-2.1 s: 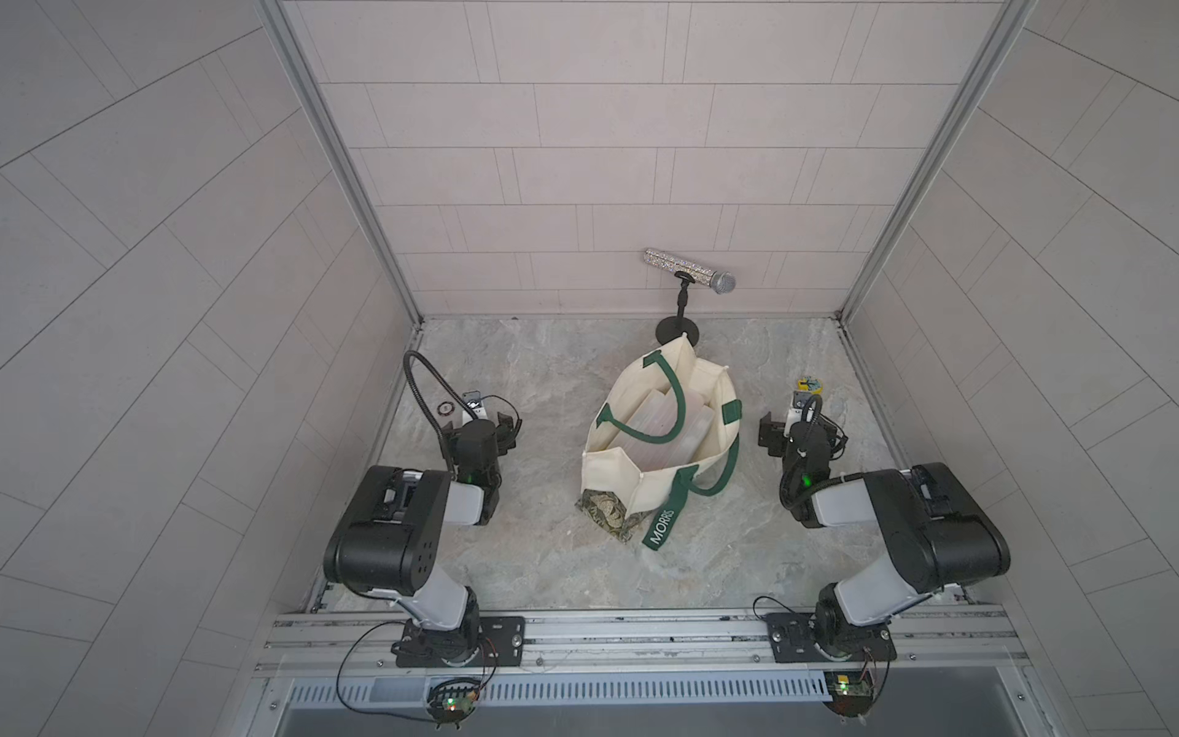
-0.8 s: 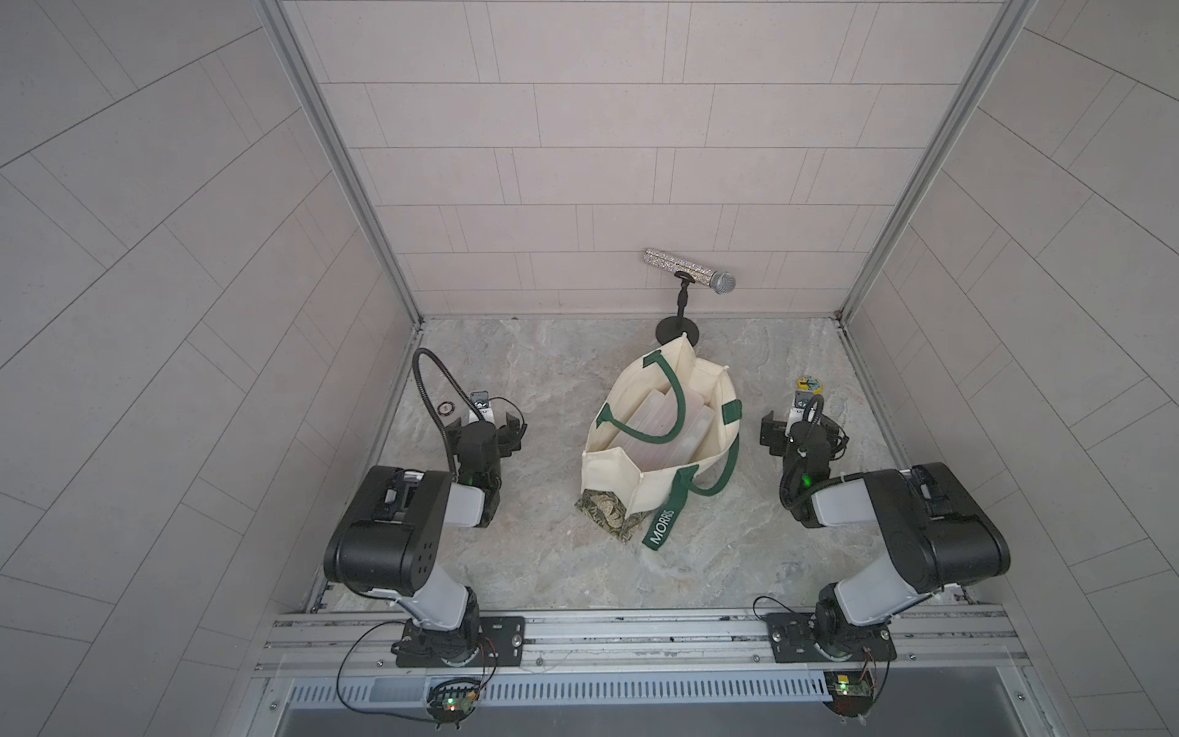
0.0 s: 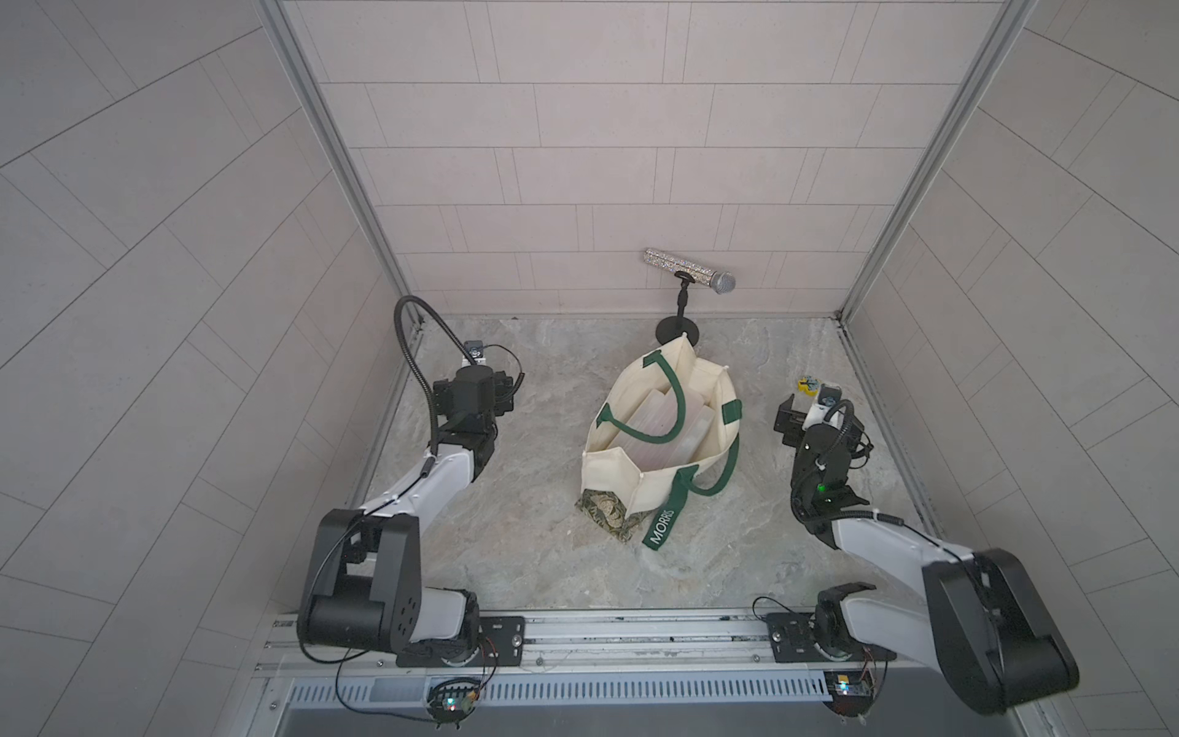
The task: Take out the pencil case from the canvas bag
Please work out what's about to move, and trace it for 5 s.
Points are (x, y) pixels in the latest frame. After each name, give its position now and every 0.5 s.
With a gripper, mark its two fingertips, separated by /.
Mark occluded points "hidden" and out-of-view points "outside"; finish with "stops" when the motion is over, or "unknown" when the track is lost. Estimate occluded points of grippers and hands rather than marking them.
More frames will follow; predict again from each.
cream canvas bag with green handles: (660, 437) (660, 437) (660, 437) (660, 438) (661, 446) (661, 446) (660, 443) (660, 441) (656, 439) (641, 425) (628, 423)
ribbed translucent pencil case: (647, 420) (647, 420) (647, 420) (647, 420) hidden hidden hidden hidden (647, 426) (629, 414) (617, 412)
pink pencil case: (665, 431) (665, 431) (665, 431) (665, 431) hidden hidden (667, 439) (667, 439) (664, 436) (650, 423) (638, 420)
left gripper: (510, 381)/(519, 381) (536, 368)/(542, 346) (595, 428)/(613, 411) (608, 447)/(630, 442) (626, 452)/(647, 453) (629, 450)/(647, 452) (627, 445)/(642, 448) (624, 439)/(635, 444) (622, 415)/(633, 416) (595, 373)/(602, 367) (575, 371)/(581, 357)
right gripper: (777, 413)/(788, 400) (791, 434)/(803, 410) (772, 456)/(777, 429) (767, 462)/(770, 436) (769, 472)/(772, 444) stops

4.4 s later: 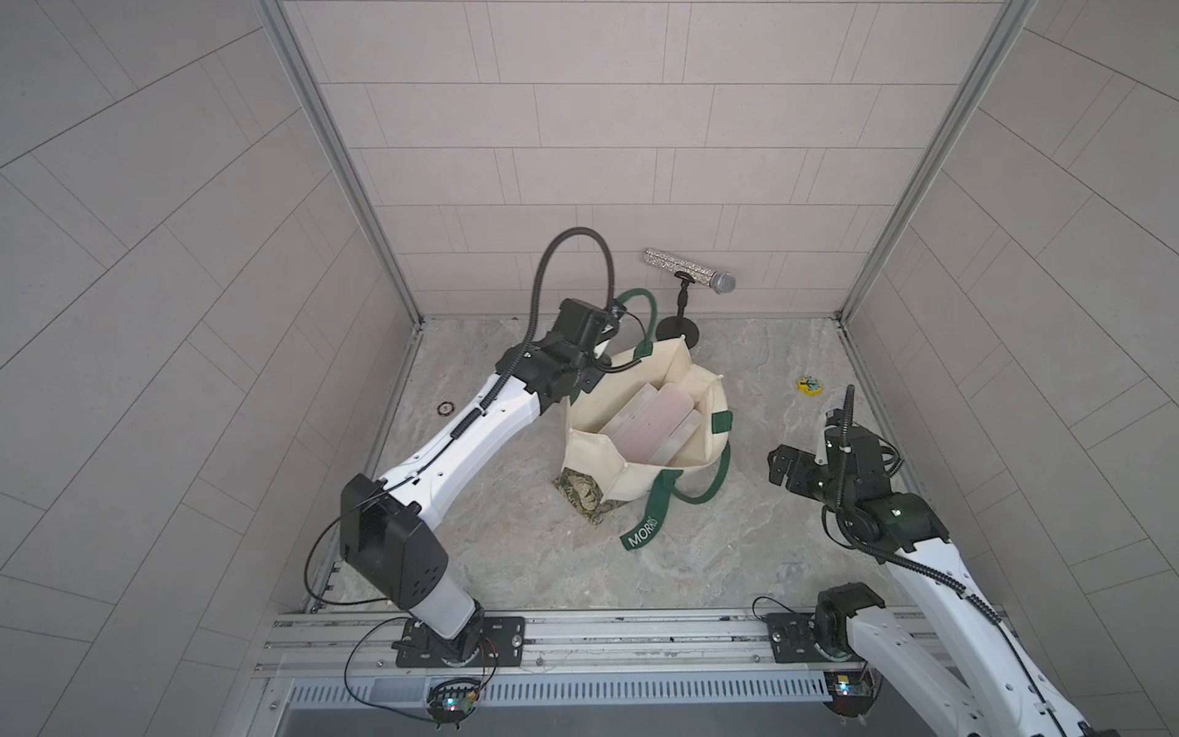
cream canvas bag with green handles: (643, 426) (631, 423) (619, 421) (612, 420) (611, 420) (610, 419) (608, 416) (604, 416) (591, 420) (582, 404) (585, 408)
frosted translucent pencil case: (670, 439) (659, 434) (648, 429) (641, 426) (641, 425) (640, 424) (637, 426) (626, 431) (601, 439) (597, 416) (596, 421)
ribbed translucent pencil case: (632, 415) (620, 412) (608, 410) (601, 409) (600, 409) (599, 407) (601, 405) (601, 407) (591, 398) (578, 383) (580, 387)
pink pencil case: (652, 424) (641, 420) (629, 417) (623, 415) (622, 414) (621, 413) (619, 415) (612, 420) (597, 418) (591, 400) (590, 404)
left gripper: (599, 374)/(606, 368) (579, 371)/(586, 359) (559, 368)/(565, 350) (553, 385)/(563, 364) (562, 407)/(574, 390) (554, 398)/(562, 389) (556, 389)/(564, 381) (558, 378)/(566, 370) (558, 361)/(564, 354) (536, 357)/(542, 350) (543, 367)/(548, 360)
right gripper: (770, 477)/(772, 450) (769, 474)/(770, 447) (767, 472)/(769, 445) (765, 471)/(766, 446) (763, 473)/(763, 449) (758, 470)/(755, 446) (717, 442)/(702, 409) (608, 455)/(595, 426) (623, 492)/(615, 468) (619, 453)/(613, 429) (606, 462)/(598, 439)

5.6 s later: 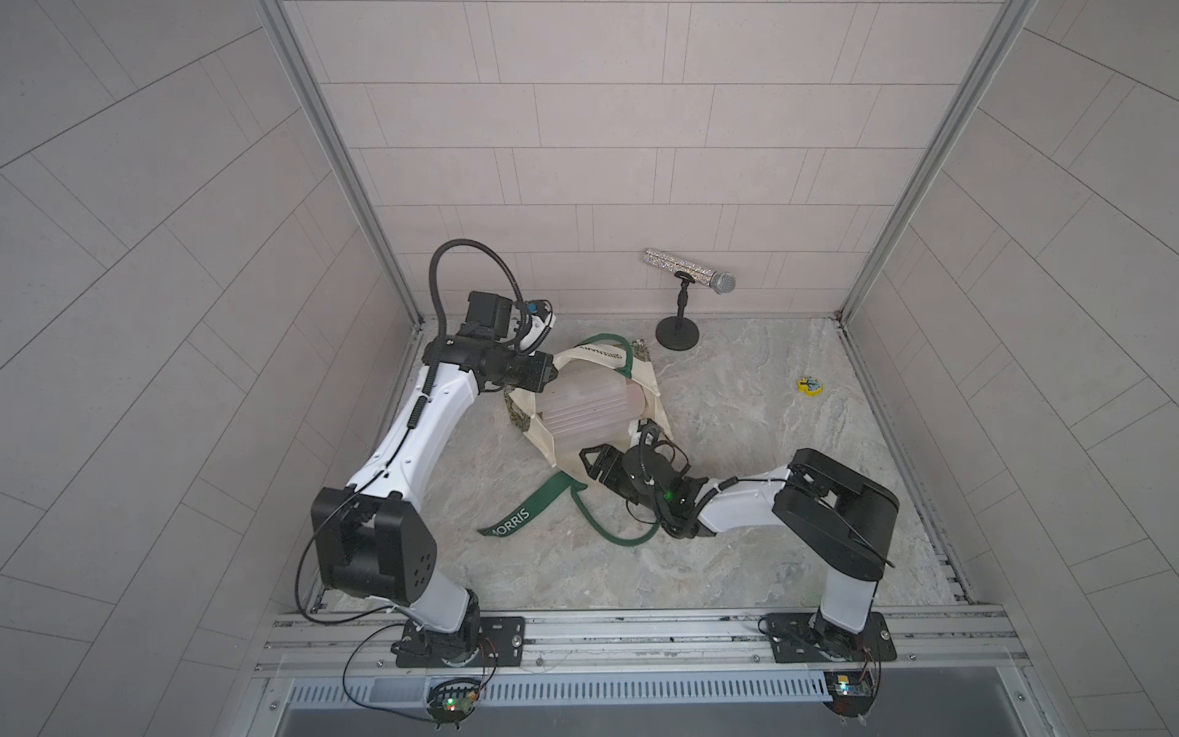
cream canvas bag with green handles: (588, 413) (591, 416) (591, 418) (590, 418) (588, 417) (588, 416) (588, 416) (588, 416) (588, 416) (565, 409) (560, 407)
frosted translucent pencil case: (595, 426) (597, 429) (597, 429) (592, 425) (593, 424) (601, 429) (612, 435) (621, 437) (630, 439) (644, 425) (669, 404)
ribbed translucent pencil case: (582, 391) (584, 394) (584, 396) (583, 396) (581, 395) (579, 394) (578, 394) (580, 400) (582, 405) (562, 398) (558, 396)
left gripper: (551, 378)/(556, 372) (554, 381)/(560, 375) (554, 383)/(560, 377) (554, 383)/(560, 378) (554, 382)/(560, 376) (554, 381)/(560, 376) (554, 381)/(560, 376) (554, 380)/(560, 375) (554, 380)/(560, 374) (527, 370)/(532, 365) (520, 374)/(525, 369)
right gripper: (589, 474)/(580, 451) (586, 464)/(580, 443) (584, 459)/(582, 439) (590, 453)/(588, 436) (597, 454)/(594, 439) (610, 462)/(605, 448) (625, 470)/(617, 457) (626, 468)/(619, 456) (628, 466)/(621, 455) (640, 451)/(635, 440) (664, 429)/(660, 419)

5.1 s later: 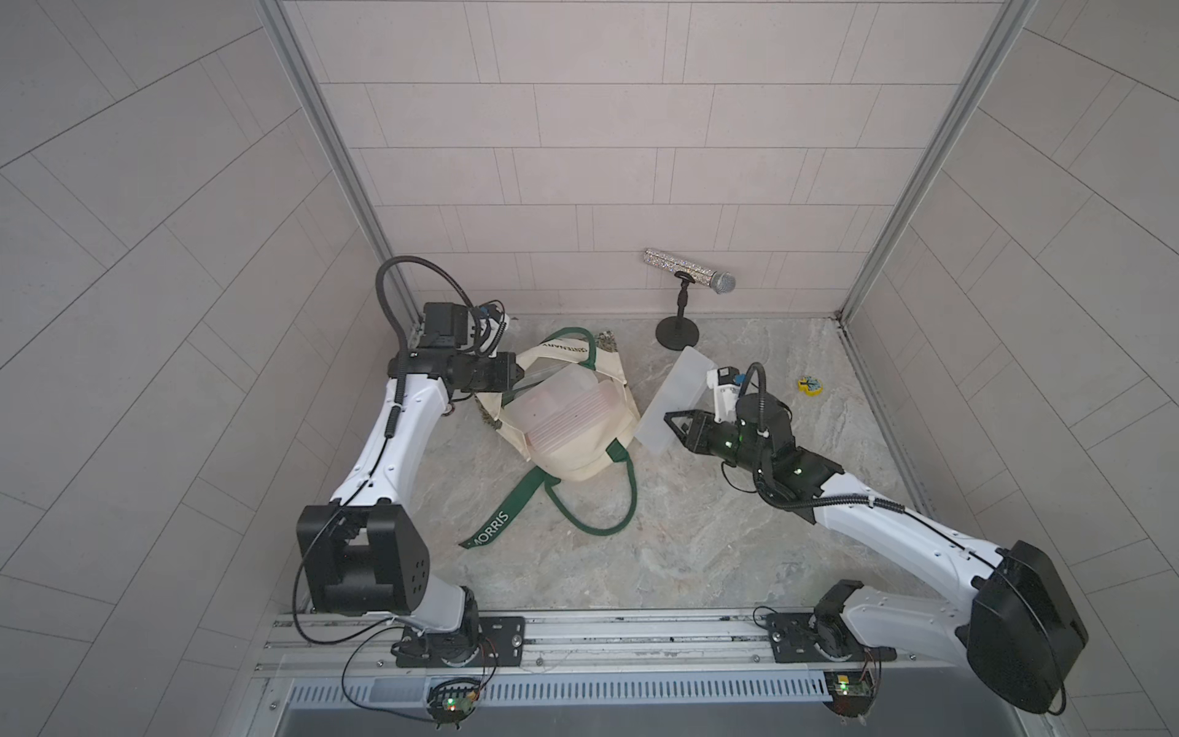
frosted translucent pencil case: (674, 400) (704, 381) (724, 369) (736, 367) (737, 369) stops
right gripper: (669, 424)/(665, 415) (695, 402)/(691, 392) (713, 388)/(709, 379) (724, 377)/(721, 370) (724, 371)/(722, 364) (725, 370)/(732, 359) (732, 375)/(747, 356) (720, 397)/(728, 375) (702, 424)/(701, 399) (685, 451)/(674, 424) (641, 473)/(629, 442)

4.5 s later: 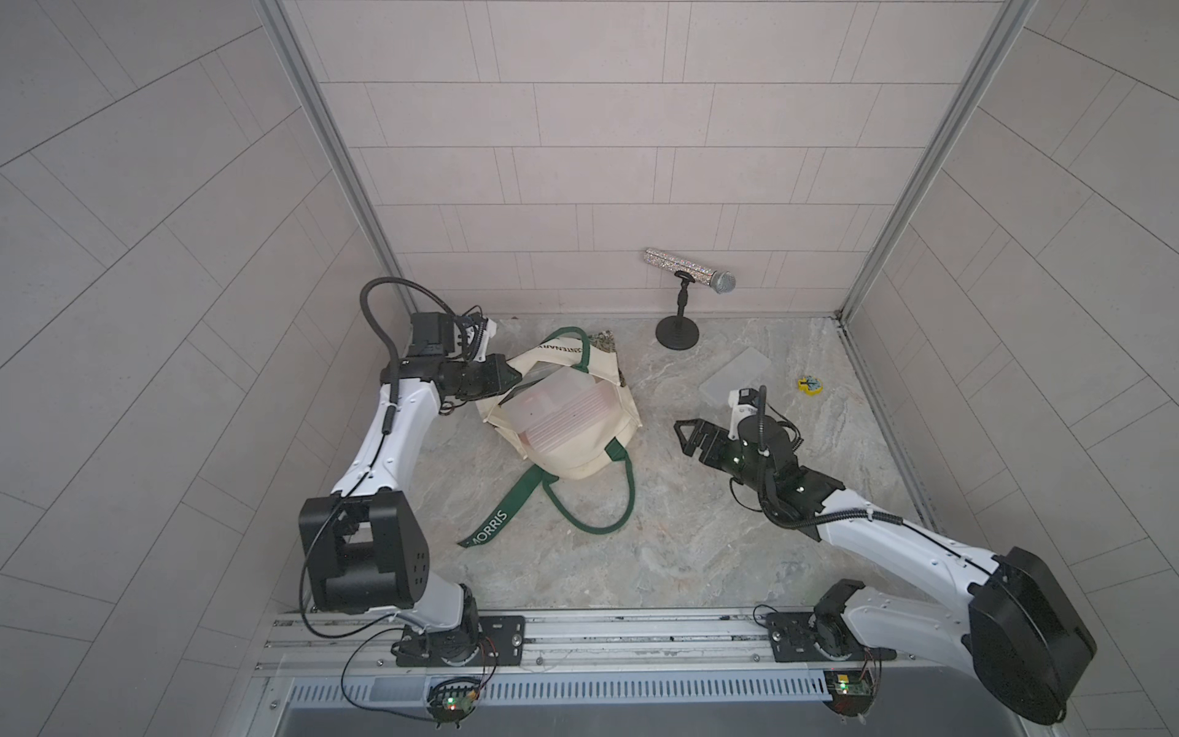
ribbed translucent pencil case: (554, 398) (552, 396) (551, 395) (550, 397) (549, 399) (549, 400) (552, 400) (554, 403) (556, 407) (560, 414) (571, 428)
right gripper: (685, 451)/(674, 424) (641, 473)/(629, 442) (600, 487)/(588, 455) (568, 473)/(561, 445) (549, 458)/(548, 434) (548, 440)/(549, 419) (547, 431)/(549, 412) (549, 426)/(549, 412) (551, 430)/(550, 417) (555, 437)/(552, 425) (563, 450)/(557, 441)

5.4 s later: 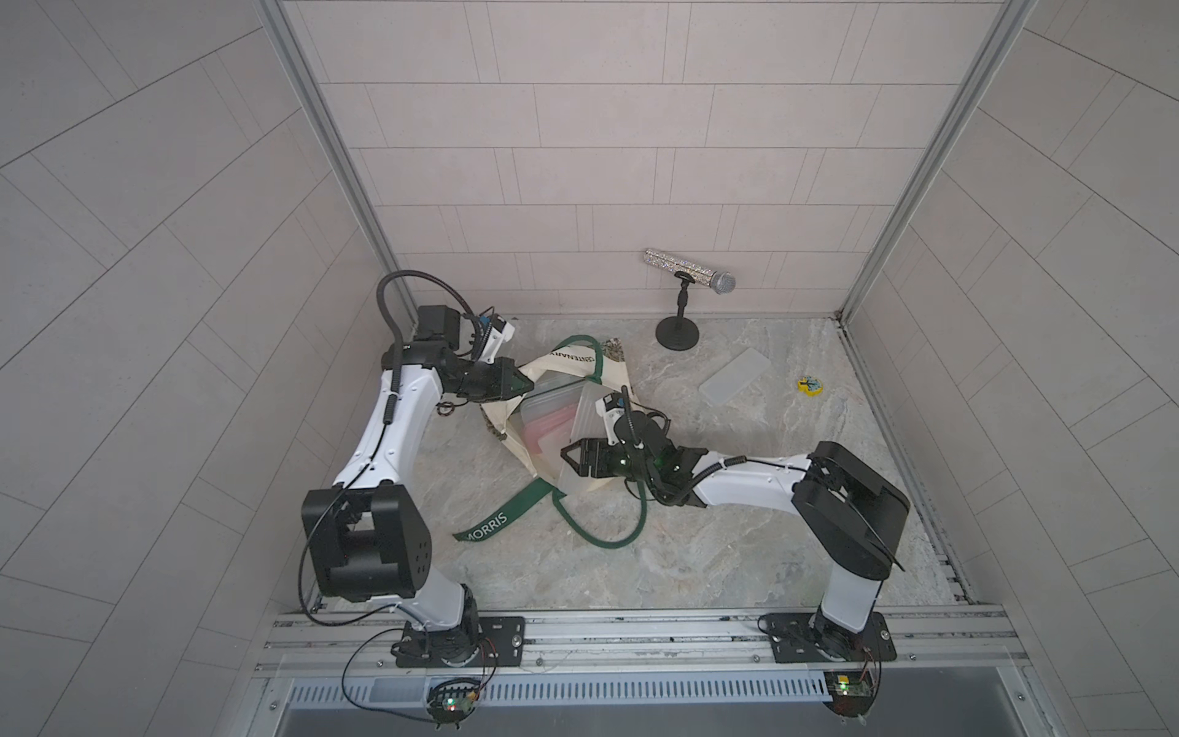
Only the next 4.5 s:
ribbed translucent pencil case: (586, 437) (602, 448) (633, 455) (683, 437) (733, 418) (762, 416) (768, 427) (763, 430) (759, 421) (755, 413)
right gripper: (566, 459)/(560, 450) (585, 475)/(580, 467) (614, 483)/(608, 476) (661, 457)/(657, 449) (709, 431)/(705, 422) (741, 423)/(737, 415) (750, 428)/(749, 421) (746, 425)/(753, 416) (743, 415)/(756, 400) (739, 405)/(759, 385)

